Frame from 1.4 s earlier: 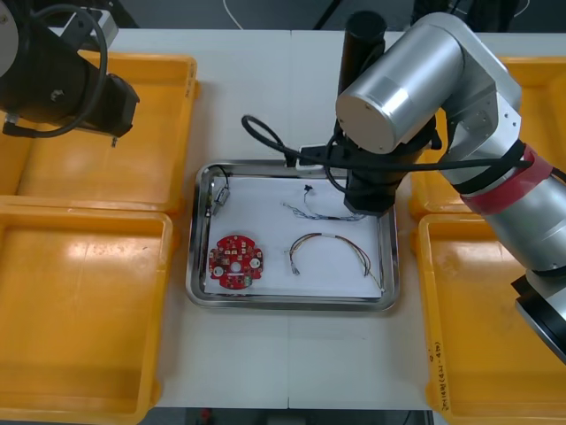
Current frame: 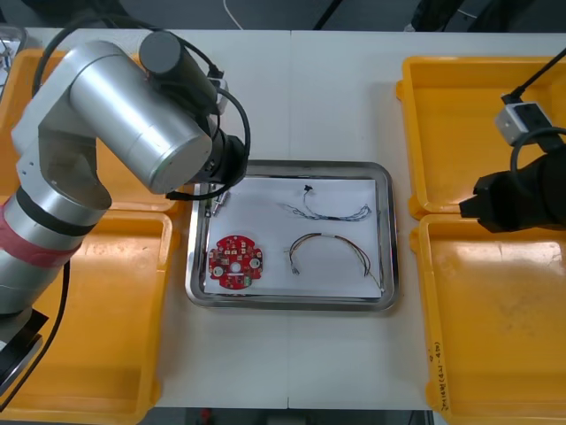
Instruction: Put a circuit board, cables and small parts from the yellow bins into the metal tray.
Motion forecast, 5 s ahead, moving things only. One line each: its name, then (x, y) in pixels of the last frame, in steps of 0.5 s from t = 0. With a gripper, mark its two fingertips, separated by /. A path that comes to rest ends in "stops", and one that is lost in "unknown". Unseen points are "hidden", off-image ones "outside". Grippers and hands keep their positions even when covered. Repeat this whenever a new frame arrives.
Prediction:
small silver metal part with black wire: (220, 167) (238, 182) (243, 188) stops
robot's left gripper: (225, 169)/(215, 168) (240, 186)/(231, 184) (245, 192)/(236, 192) (256, 191)/(228, 191) (247, 188)/(219, 190) (211, 168)/(181, 174) (144, 154)/(112, 157) (95, 175)/(62, 181) (74, 201)/(41, 208) (54, 228)/(19, 230) (45, 242)/(9, 243)
robot's right gripper: (465, 211)/(496, 207) (545, 227)/outside (556, 242)/outside (558, 252)/outside (562, 254)/outside (556, 254)/outside stops

